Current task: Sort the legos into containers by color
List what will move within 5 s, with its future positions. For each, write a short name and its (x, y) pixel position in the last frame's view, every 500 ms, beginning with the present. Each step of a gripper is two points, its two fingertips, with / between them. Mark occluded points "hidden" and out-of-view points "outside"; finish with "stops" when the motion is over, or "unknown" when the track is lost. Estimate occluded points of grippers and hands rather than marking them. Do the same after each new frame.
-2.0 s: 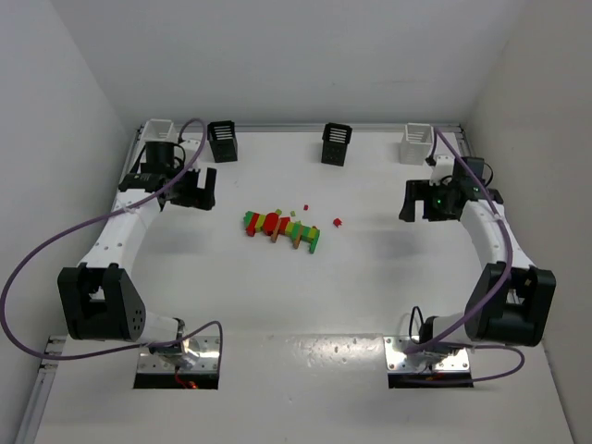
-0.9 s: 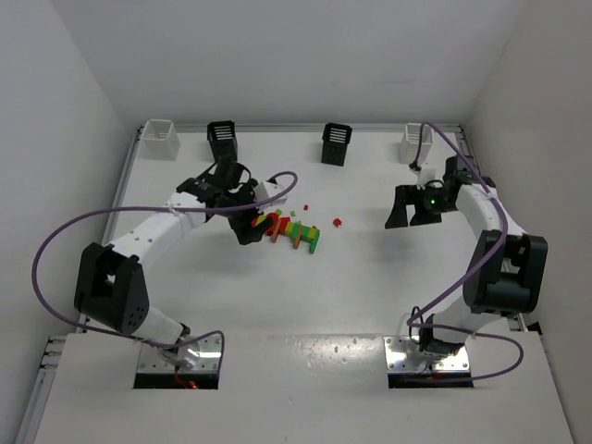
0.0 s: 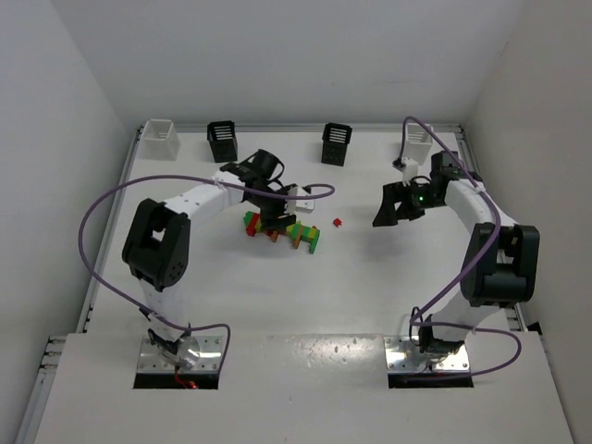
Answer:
red, lime and green lego stack: (261, 223) (261, 223) (260, 226) (259, 234) (262, 236) (263, 244) (261, 245) (260, 245) (256, 245) stops
brown lego plate: (276, 230) (276, 230) (276, 232) (277, 236) (282, 234) (281, 239) (279, 240) (278, 240) (275, 240) stops
red square lego brick: (283, 226) hidden hidden (283, 233) (287, 228) (287, 233) (285, 233) (284, 233) (279, 235) stops
brown lego plate: (298, 237) (298, 237) (299, 237) (301, 238) (307, 228) (305, 232) (302, 231) (301, 232) (310, 232) (310, 233) (307, 236)
green square lego brick: (305, 233) (305, 233) (306, 233) (307, 231) (311, 220) (308, 223) (305, 223) (304, 224) (313, 225) stops
lime lego brick: (312, 234) (312, 234) (312, 233) (313, 231) (317, 218) (313, 221) (311, 220) (310, 221) (318, 223) stops
green flat lego plate: (314, 241) (314, 241) (315, 240) (318, 236) (324, 223) (320, 225) (317, 224) (316, 225) (326, 228) stops
robot's left gripper: (288, 214)/(286, 232) (295, 223)/(292, 240) (294, 226)/(291, 239) (293, 229)/(292, 238) (297, 219)/(298, 229) (292, 227)/(294, 236) (289, 226)/(291, 235) (289, 226)/(291, 236) (286, 228)/(288, 237) (282, 224)/(285, 239) (290, 213)/(293, 224)
robot's right gripper: (373, 224)/(390, 218) (368, 224)/(383, 219) (364, 227)/(374, 226) (355, 228)/(360, 235) (331, 222)/(338, 231) (320, 219)/(325, 228) (318, 218)/(322, 228) (312, 223)/(316, 230) (319, 229)/(322, 232) (323, 228)/(326, 230) (322, 232)/(323, 233)

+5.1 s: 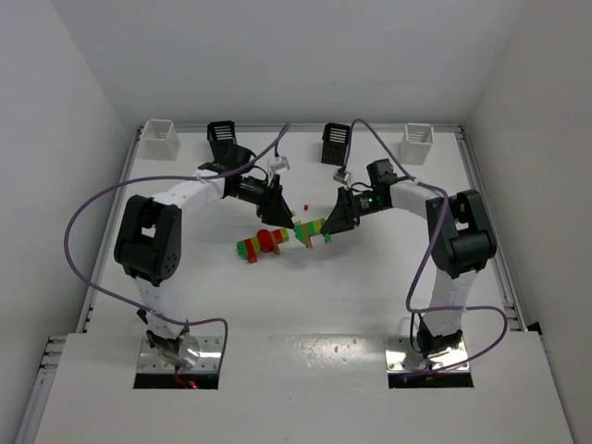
green rounded lego brick: (301, 232) (301, 231) (300, 233) (295, 237) (288, 242) (295, 245) (297, 248) (287, 242) (291, 249) (301, 261) (302, 266)
brown lego plate: (306, 237) (306, 235) (305, 235) (300, 239) (293, 244) (299, 246) (303, 249) (293, 242) (295, 251) (303, 268) (304, 273)
green square lego brick: (310, 228) (310, 227) (309, 227) (303, 231) (297, 236) (304, 240) (307, 243) (311, 243) (308, 244) (304, 244) (302, 241)
lime lego brick: (317, 227) (317, 224) (315, 224) (310, 229) (303, 234) (310, 238) (315, 242) (319, 242) (316, 243) (312, 243) (313, 238)
green flat lego plate: (326, 231) (325, 230) (325, 228) (322, 235) (316, 246) (313, 250) stops
robot's left gripper: (293, 217)/(294, 227) (299, 223)/(298, 228) (301, 230)/(301, 233) (292, 234)/(293, 238) (287, 236)/(289, 240) (295, 238)/(295, 243) (297, 240)/(298, 245) (287, 233)/(288, 238) (289, 230)/(291, 244) (304, 231)/(304, 245) (305, 237)/(305, 242)
robot's right gripper: (322, 232)/(322, 234) (322, 232)/(322, 233) (320, 229)/(320, 229) (324, 231)/(325, 230) (320, 233)/(325, 234) (311, 238)/(314, 239) (312, 239)/(313, 239) (315, 239)/(317, 239) (313, 238)/(314, 239) (308, 239)/(309, 240) (308, 234)/(309, 233)

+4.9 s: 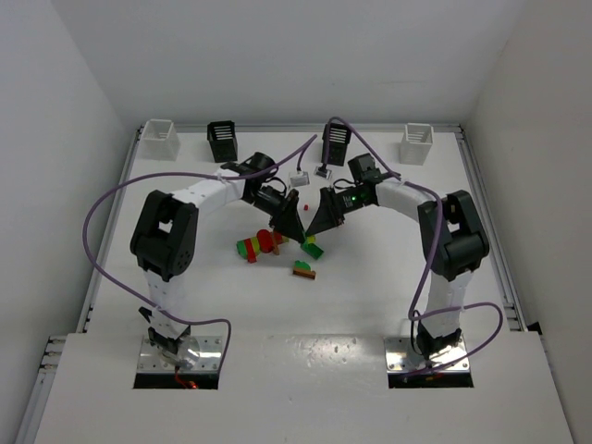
green rounded lego brick: (302, 265) (302, 267) (302, 267) (302, 267) (300, 267) (298, 267) (299, 250) hidden hidden (297, 246) hidden
brown lego plate: (303, 273) (304, 274) (304, 274) (304, 274) (303, 273) (301, 273) (302, 256) stops
green square lego brick: (303, 241) (292, 249) (301, 257) (309, 260) hidden hidden (309, 261) stops
lime lego brick: (311, 239) (331, 236) (314, 235) (314, 235) (314, 235) (314, 235) hidden hidden hidden hidden hidden
robot's left gripper: (305, 237)/(305, 242) (299, 228)/(302, 241) (280, 212)/(292, 228) (266, 209)/(284, 222) (260, 209)/(278, 222) (256, 207)/(275, 219) (276, 228)/(287, 234) (296, 242)/(303, 247) (297, 243)/(303, 245) (295, 242)/(296, 240) (293, 245)/(296, 242)
robot's right gripper: (307, 234)/(308, 234) (326, 232)/(331, 231) (328, 244)/(334, 237) (326, 275)/(328, 265) (315, 281)/(316, 273) (307, 275)/(307, 272) (309, 258)/(309, 255) stops

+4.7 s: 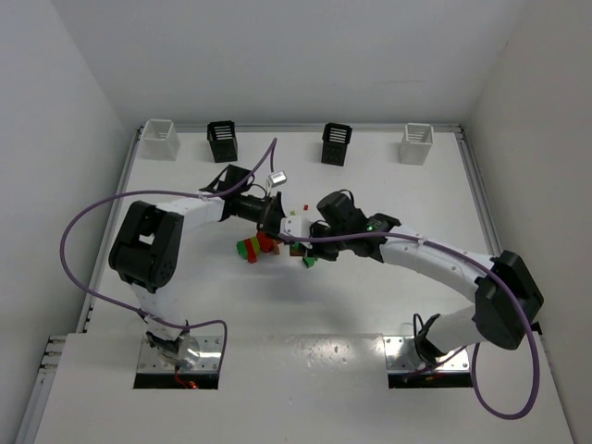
green rounded lego brick: (297, 246) hidden hidden (305, 228) (304, 219) (298, 214) (297, 216) (297, 216) hidden hidden hidden
brown lego plate: (302, 252) (300, 252) hidden hidden hidden (326, 262) (336, 263) stops
robot's left gripper: (295, 242)/(297, 239) (294, 246)/(296, 243) (295, 247)/(296, 244) (298, 240)/(299, 238) (301, 209)/(304, 208) (289, 214)/(303, 216) (262, 192)/(283, 203) (237, 221)/(254, 235) (229, 217)/(244, 223) (227, 218)/(241, 223) (227, 221)/(241, 226)
robot's right gripper: (308, 255)/(308, 251) (306, 257)/(306, 253) (304, 253)/(305, 250) (308, 250)/(308, 246) (323, 274)/(323, 271) (331, 268)/(332, 266) (324, 255)/(331, 243) (304, 246)/(310, 228) (290, 244)/(288, 227) (285, 240)/(281, 223) (284, 240)/(282, 233)

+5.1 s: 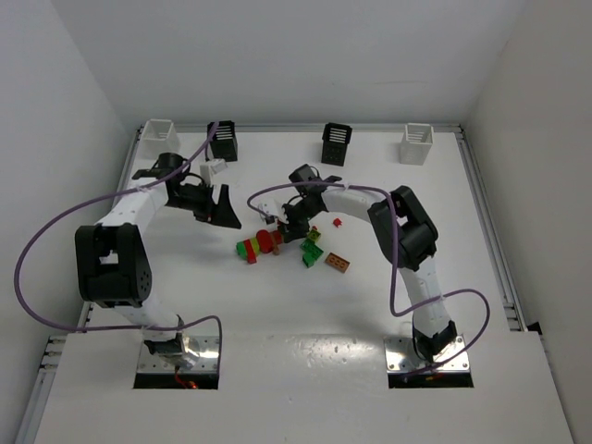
red, lime and green lego stack: (255, 245) (262, 248) (261, 251) (261, 251) (261, 251) (262, 255) (264, 261) (265, 265) stops
brown lego plate: (275, 243) (283, 244) (282, 245) (282, 245) (282, 246) (283, 251) (285, 257) (286, 262) stops
red square lego brick: (278, 237) (287, 238) hidden hidden hidden hidden hidden (289, 249) (285, 248) (285, 239) (287, 237)
lime lego brick: hidden hidden hidden hidden hidden hidden hidden (298, 250) hidden hidden (313, 238)
robot's left gripper: (228, 222)/(241, 226) (244, 228)/(252, 229) (265, 234)/(267, 236) (272, 242)/(273, 243) (272, 242)/(273, 243) (269, 253)/(273, 254) (269, 243)/(279, 247) (278, 243)/(283, 246) (285, 247)/(288, 248) (288, 239)/(290, 241) (282, 221)/(293, 224)
robot's right gripper: (284, 241)/(282, 233) (294, 244)/(291, 235) (291, 242)/(288, 233) (291, 240)/(288, 231) (299, 235)/(296, 226) (304, 242)/(303, 233) (303, 251)/(303, 241) (296, 255)/(295, 245) (291, 253)/(290, 243) (303, 248)/(304, 238) (326, 253)/(328, 245)

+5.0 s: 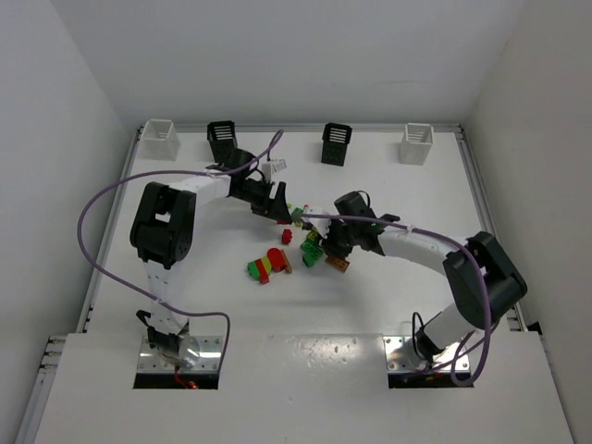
red, lime and green lego stack: (265, 265) (265, 265) (265, 265) (265, 265) (264, 265) (264, 261) (264, 248) (261, 245) (256, 247) (254, 253) (253, 256)
brown lego plate: (286, 262) (286, 262) (286, 262) hidden hidden hidden (278, 227) (276, 228) (272, 230) (269, 234) (273, 228)
robot's left gripper: (281, 220)/(293, 223) (249, 192)/(269, 197) (203, 188)/(230, 189) (196, 197)/(224, 197) (195, 202)/(224, 202) (198, 209)/(226, 211) (230, 237)/(246, 237) (246, 249)/(253, 246) (249, 250)/(254, 246) (253, 248)/(257, 244) (256, 246)/(259, 244)
robot's right gripper: (326, 253)/(328, 244) (305, 251)/(309, 235) (294, 282)/(296, 278) (286, 277)/(290, 271) (288, 270)/(294, 262) (285, 260)/(285, 260) (288, 247)/(289, 245) (283, 240)/(284, 238) (276, 242)/(277, 240) stops

